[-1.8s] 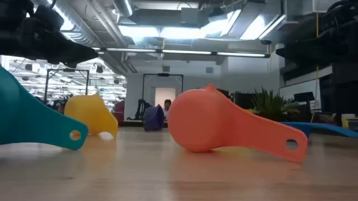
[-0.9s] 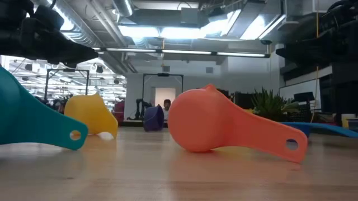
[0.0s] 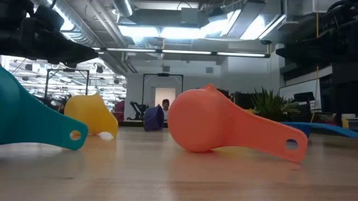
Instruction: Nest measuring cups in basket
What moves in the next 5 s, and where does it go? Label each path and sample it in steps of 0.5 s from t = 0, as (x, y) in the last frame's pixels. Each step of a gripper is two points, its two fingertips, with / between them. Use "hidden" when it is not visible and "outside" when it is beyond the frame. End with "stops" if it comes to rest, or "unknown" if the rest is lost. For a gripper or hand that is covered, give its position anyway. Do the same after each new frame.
teal measuring cup: (21, 113) (21, 113) (21, 113) (21, 113) (21, 113) (21, 113) (21, 113) (21, 113) (21, 113) (22, 110) (28, 103)
robot's left gripper: (97, 54)/(94, 51) (97, 29)/(93, 23) (94, 7)/outside (85, 10)/outside outside outside outside outside outside outside outside

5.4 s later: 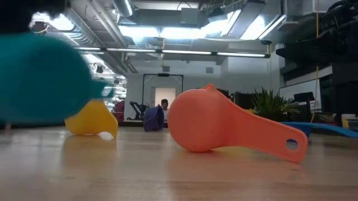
teal measuring cup: (44, 79) (91, 37) (50, 99) (48, 104) (45, 112) (42, 118) stops
robot's left gripper: outside (54, 37)/(52, 37) outside (1, 108)/outside (4, 108)/outside (26, 68)/(9, 64) (41, 80)/(41, 79) (32, 83)/(35, 82) (24, 96)/(28, 96) (32, 96)/(36, 96) (27, 115)/(31, 115)

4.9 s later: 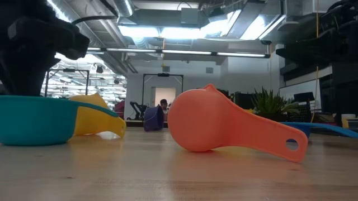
teal measuring cup: (40, 119) (37, 119) (43, 118) (53, 119) stops
robot's left gripper: (28, 113)/(31, 113) (32, 115)/(32, 115) (77, 110)/(74, 110) (90, 106)/(84, 106) (130, 71)/(126, 70) (161, 67)/(160, 65) (163, 79)/(163, 78) (132, 83)/(133, 80) (110, 83)/(109, 79) (97, 91)/(95, 86) (99, 94)/(96, 89)

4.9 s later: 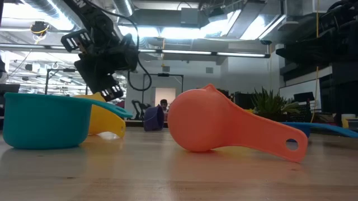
teal measuring cup: (53, 119) (53, 119) (53, 119) (53, 119) (53, 119) (53, 119) (53, 119) (50, 119) (45, 119) (42, 119) (39, 119)
large yellow measuring cup: (93, 114) (93, 114) (92, 113) (87, 110) (81, 114) (92, 116) (98, 108) (95, 96) (87, 84) (73, 73) (55, 62)
robot's left gripper: (99, 93)/(95, 89) (99, 97)/(95, 93) (95, 96)/(92, 92) (78, 99)/(74, 94) (68, 114)/(67, 114) (85, 108)/(84, 108) (87, 88)/(87, 88) (90, 66)/(90, 66) (62, 53)/(62, 53) (51, 54)/(51, 54) (28, 33)/(28, 33)

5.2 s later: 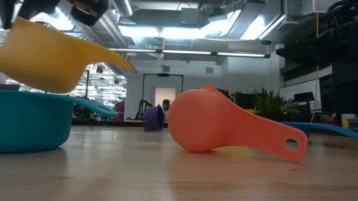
large yellow measuring cup: (48, 58) (43, 59) (37, 100) (36, 111) (36, 111) (36, 111) (36, 111) (36, 111) (38, 111) (43, 111) (44, 111)
robot's left gripper: (4, 26)/(4, 26) (4, 27)/outside (14, 31)/outside (0, 25)/outside outside outside outside outside outside outside outside
robot's right gripper: (285, 49)/(277, 52) (285, 49)/(277, 52) (285, 48)/(277, 52) (285, 47)/(277, 51) (292, 14)/(281, 27) outside outside/(215, 5) (168, 21)/(165, 33) (121, 55)/(122, 65) (109, 86)/(112, 90) (111, 102)/(115, 103)

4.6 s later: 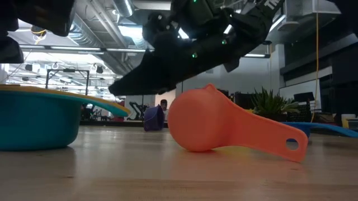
teal measuring cup: (42, 119) (42, 119) (41, 119) (41, 119) (41, 119) (48, 120) (54, 120) stops
large yellow measuring cup: (44, 111) (44, 111) (43, 111) (43, 111) (43, 111) (50, 113) (55, 113) stops
orange measuring cup: (227, 124) (227, 124) (228, 124) (229, 124) (238, 125) (243, 125) stops
robot's left gripper: outside outside outside outside outside (37, 119)/(37, 119) (10, 73)/(10, 73) outside outside outside outside
robot's right gripper: (110, 91)/(114, 94) (111, 102)/(115, 104) (104, 85)/(107, 93) (108, 97)/(113, 98) (103, 113)/(107, 114) (94, 103)/(99, 105) (92, 98)/(98, 100) (120, 80)/(119, 82) (160, 57)/(161, 58) (165, 83)/(166, 83) (164, 107)/(164, 103)

